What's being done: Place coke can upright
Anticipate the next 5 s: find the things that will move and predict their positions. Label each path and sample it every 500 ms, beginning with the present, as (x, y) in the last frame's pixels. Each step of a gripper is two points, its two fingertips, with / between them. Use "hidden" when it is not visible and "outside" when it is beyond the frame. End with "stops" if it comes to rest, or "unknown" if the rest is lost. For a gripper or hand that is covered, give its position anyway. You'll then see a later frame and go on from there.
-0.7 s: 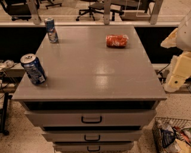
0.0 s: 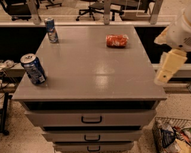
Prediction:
red coke can: (117, 41) (117, 41) (117, 41) (117, 41) (117, 41) (117, 41) (117, 41) (117, 41) (117, 41) (116, 41) (118, 37)
robot gripper: (158, 83)/(155, 41) (139, 66)/(140, 32) (130, 58)/(133, 27) (126, 54)/(129, 25) (119, 52)/(124, 25) (114, 51)/(120, 27) (113, 51)/(118, 28) (114, 52)/(117, 29) (114, 50)/(115, 33) (113, 47)/(114, 35) (114, 43)/(116, 31)

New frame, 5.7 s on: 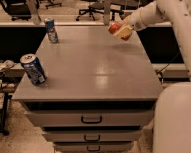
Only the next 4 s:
red coke can: (120, 31) (124, 31) (127, 33) (128, 37) (128, 41) (129, 41) (130, 40) (133, 41) (133, 40)
robot gripper: (115, 36)/(119, 24) (118, 35)/(123, 24) (121, 37)/(127, 27) (122, 40)/(128, 30) (122, 44)/(129, 34) (123, 44)/(130, 35) (124, 45)/(131, 35) (126, 54)/(136, 35) (130, 57)/(142, 36)

